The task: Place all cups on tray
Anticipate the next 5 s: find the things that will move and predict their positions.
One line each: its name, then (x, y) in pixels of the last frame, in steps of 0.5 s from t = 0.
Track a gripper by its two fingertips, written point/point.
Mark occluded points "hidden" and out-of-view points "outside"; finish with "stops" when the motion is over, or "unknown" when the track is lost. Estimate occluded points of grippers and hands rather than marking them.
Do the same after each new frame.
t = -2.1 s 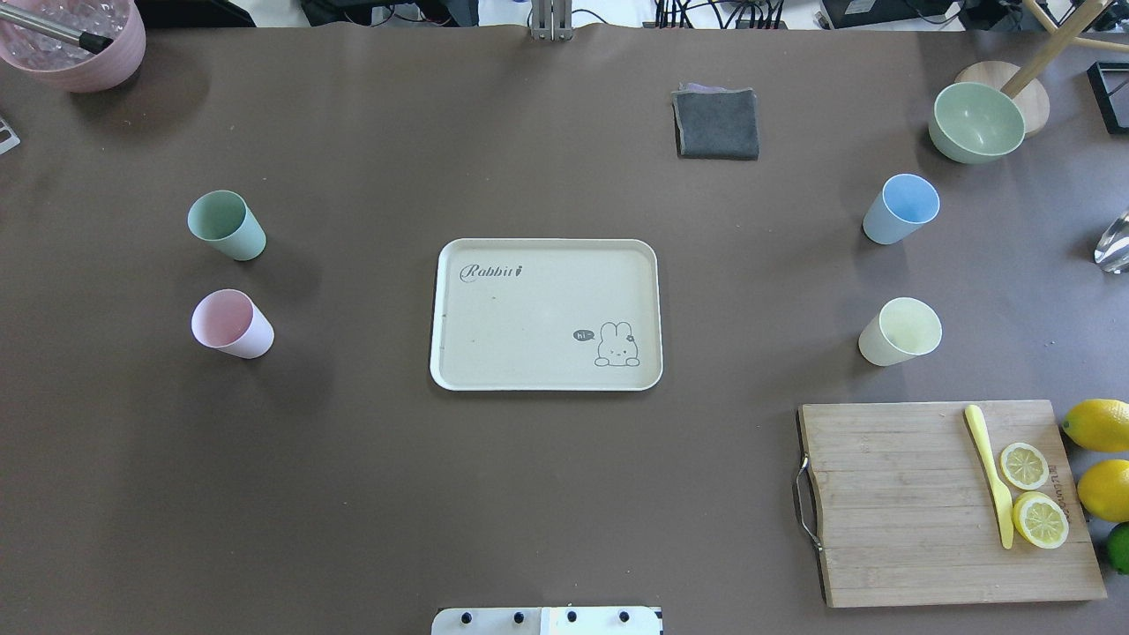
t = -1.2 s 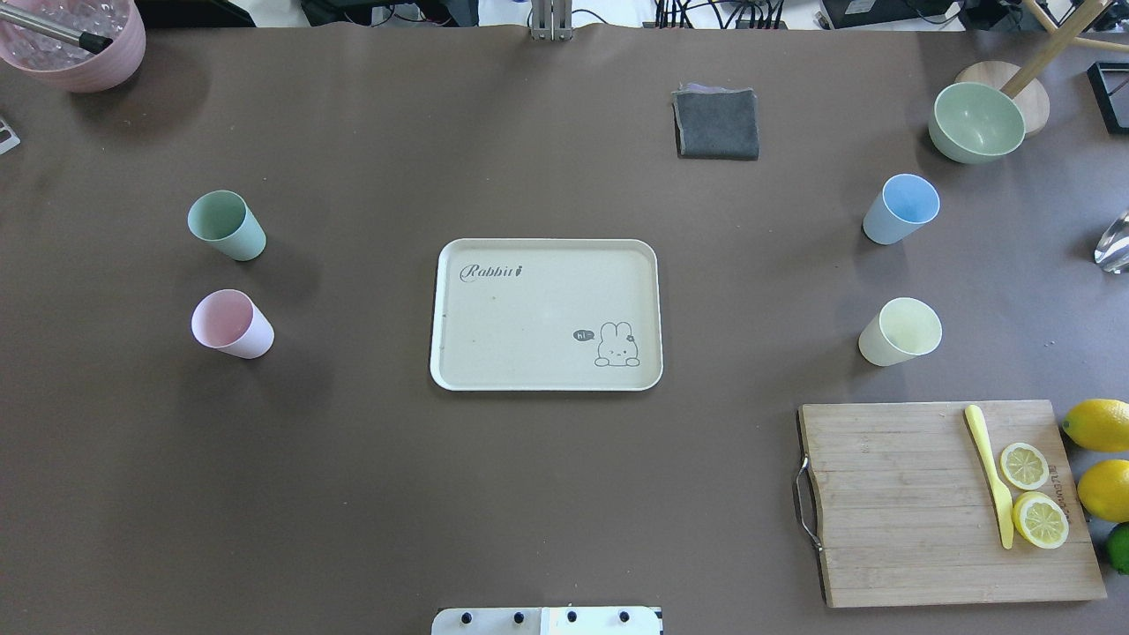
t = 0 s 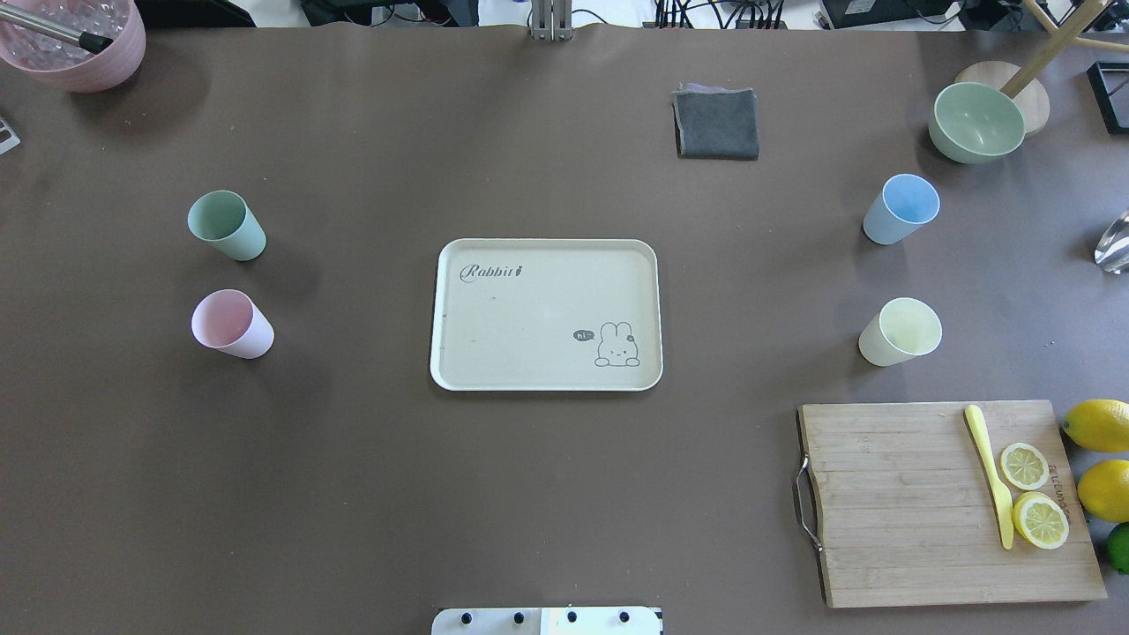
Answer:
green cup: (226, 224) (226, 224) (226, 224) (226, 224) (266, 218) (325, 209) (404, 228) (476, 263) stops
robot's left gripper: outside/(0, 79) (105, 142)/(164, 155) (147, 180)/(200, 190) (171, 201)/(214, 210) (205, 222)/(215, 224) (261, 190)/(263, 190) (394, 229)/(396, 229) (450, 259)/(452, 260) (426, 208)/(463, 211) (316, 138)/(380, 148) (294, 132)/(358, 144)
robot's right gripper: outside outside outside outside outside outside outside outside (1105, 169)/outside (1008, 164)/(1077, 166) (927, 197)/(988, 198)

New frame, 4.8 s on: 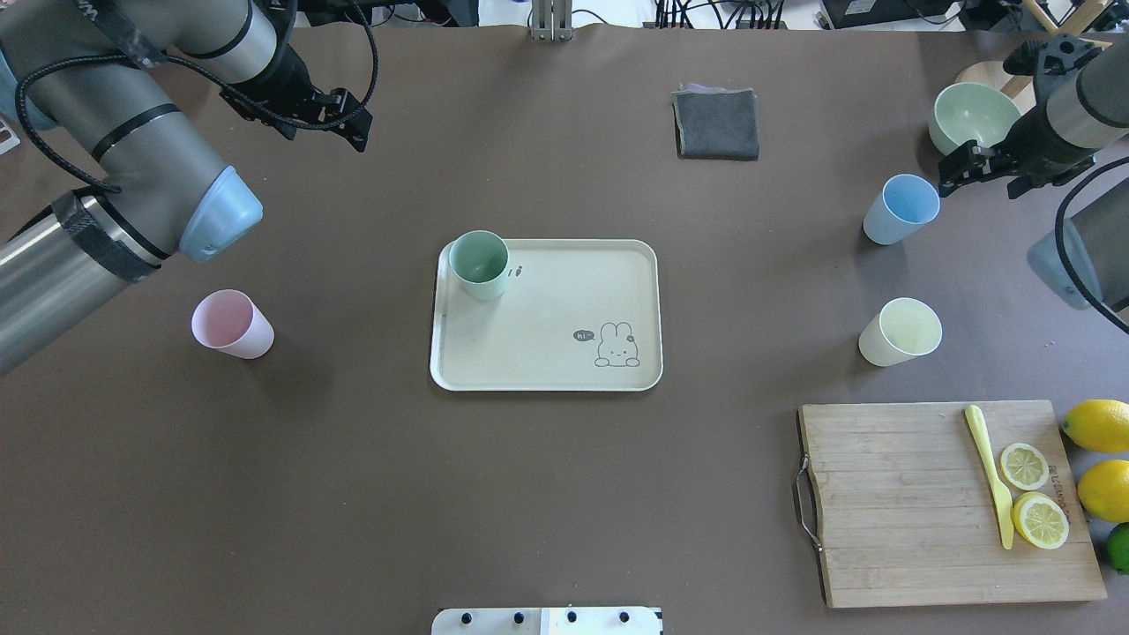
blue cup: (901, 208) (901, 208) (853, 185) (800, 158) (670, 209) (626, 245) stops
robot's left gripper: (296, 132)/(360, 144) (291, 134)/(355, 146) (289, 138)/(353, 150) (289, 140)/(352, 152) (288, 140)/(352, 152) (288, 140)/(351, 152) (281, 146)/(345, 158) (229, 188)/(292, 201) (165, 248)/(228, 262) (173, 298)/(232, 313) (210, 317)/(238, 325)
robot's right gripper: (943, 190)/(1008, 192) (907, 204)/(961, 206) (895, 206)/(903, 207) (821, 170)/(824, 171) (687, 219)/(690, 220) (642, 248)/(647, 250) (636, 218)/(681, 235) (721, 159)/(790, 175) (864, 121)/(941, 126) (946, 121)/(1024, 119) (974, 139)/(1053, 136)

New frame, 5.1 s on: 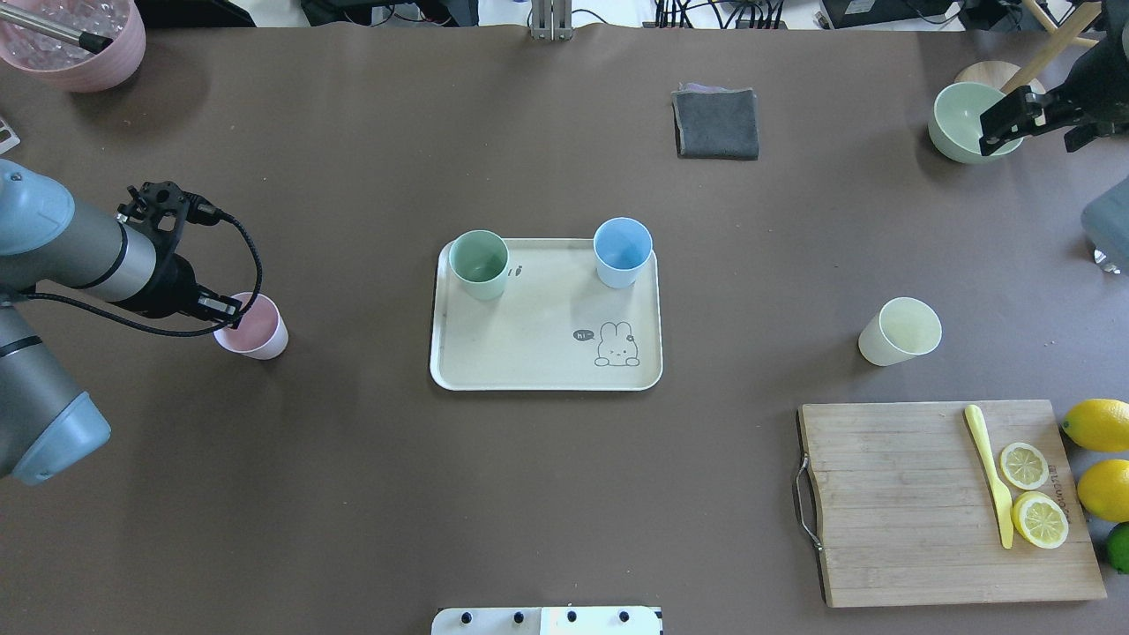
pink cup: (251, 326) (351, 302) (449, 332) (460, 341) stops
pale yellow cup: (900, 332) (900, 332) (900, 332) (900, 332) (900, 332) (900, 332) (900, 332) (877, 332) (794, 299) (672, 318) (624, 330)
robot's left gripper: (224, 315)/(241, 320) (319, 289)/(321, 290) (423, 329)/(425, 330) (436, 334)/(440, 334) (395, 278)/(450, 286) (327, 198)/(395, 208) (314, 188)/(383, 199) (310, 187)/(380, 198) (243, 156)/(312, 170) (127, 107)/(195, 131) (98, 100)/(165, 125)
robot's right gripper: (982, 148)/(1061, 144) (1024, 199)/(1103, 195) (1042, 231)/(1119, 228) (1011, 244)/(1085, 242) (953, 268)/(1023, 271) (909, 317)/(975, 322) (895, 340)/(957, 344) (890, 337)/(898, 337) (801, 308)/(804, 309) (685, 330)/(688, 331) (631, 330)/(642, 333)

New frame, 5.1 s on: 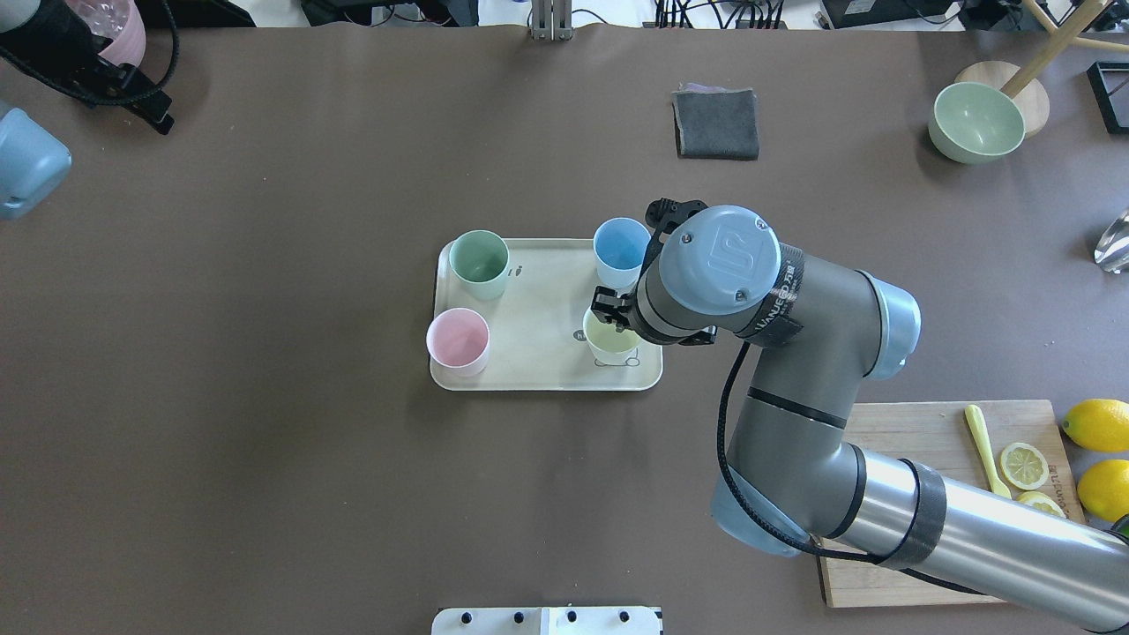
robot's left gripper: (97, 100)/(164, 125) (48, 96)/(118, 118) outside outside outside outside outside outside stops
robot's right gripper: (624, 325)/(648, 332) (634, 270)/(703, 289) (809, 172)/(883, 178) (1053, 112)/outside outside outside outside outside outside outside outside

